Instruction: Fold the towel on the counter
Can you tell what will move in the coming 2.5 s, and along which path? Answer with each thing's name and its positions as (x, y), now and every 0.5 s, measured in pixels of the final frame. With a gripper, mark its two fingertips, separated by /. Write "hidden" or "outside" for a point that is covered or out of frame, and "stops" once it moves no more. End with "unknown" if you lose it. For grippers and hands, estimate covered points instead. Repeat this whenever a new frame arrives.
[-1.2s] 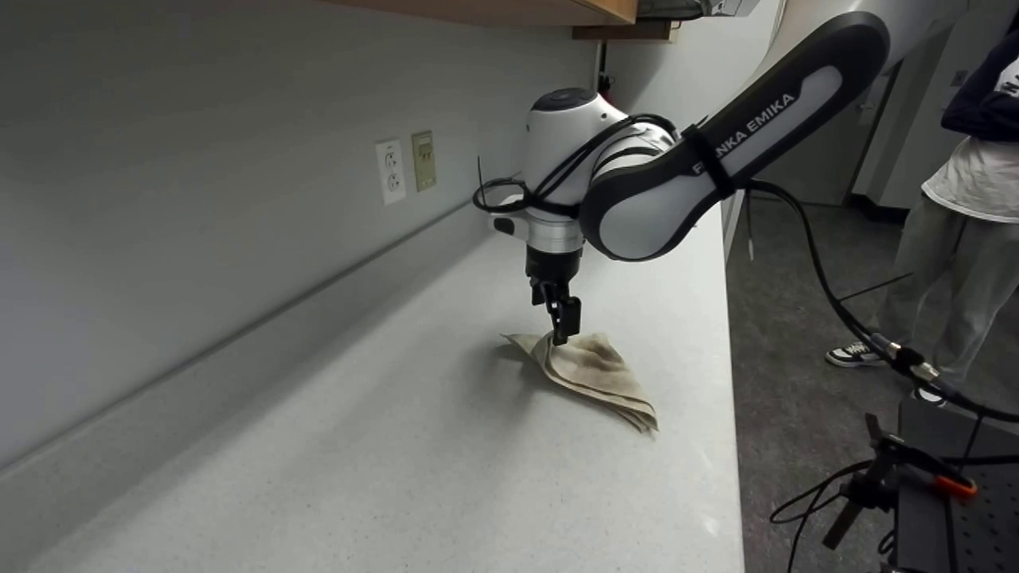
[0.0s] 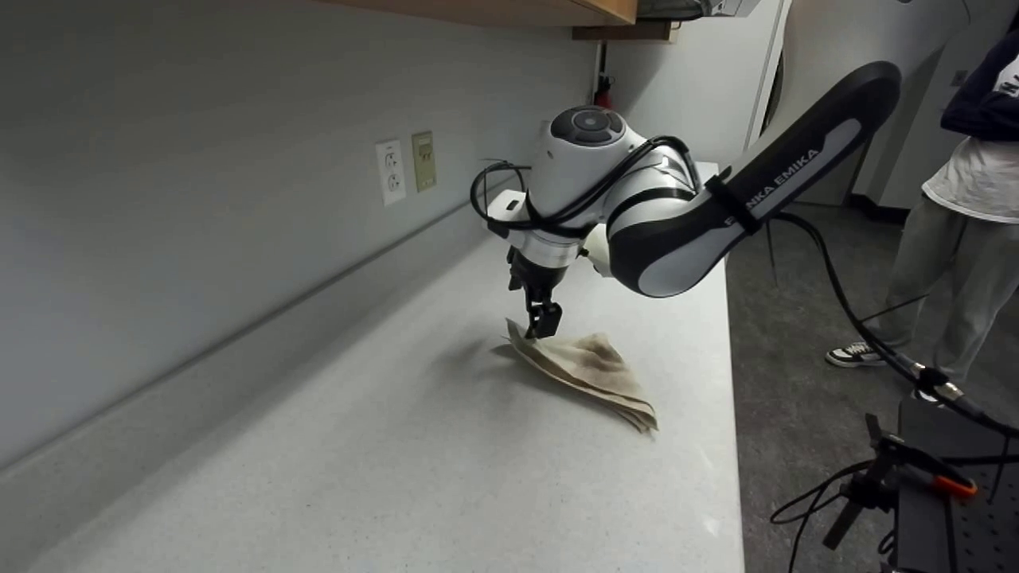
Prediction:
gripper: (515, 290)/(532, 334) (530, 293)/(550, 336) (587, 289)/(612, 327) (614, 284)/(641, 319) (626, 264)/(646, 296) (644, 249)/(661, 280)

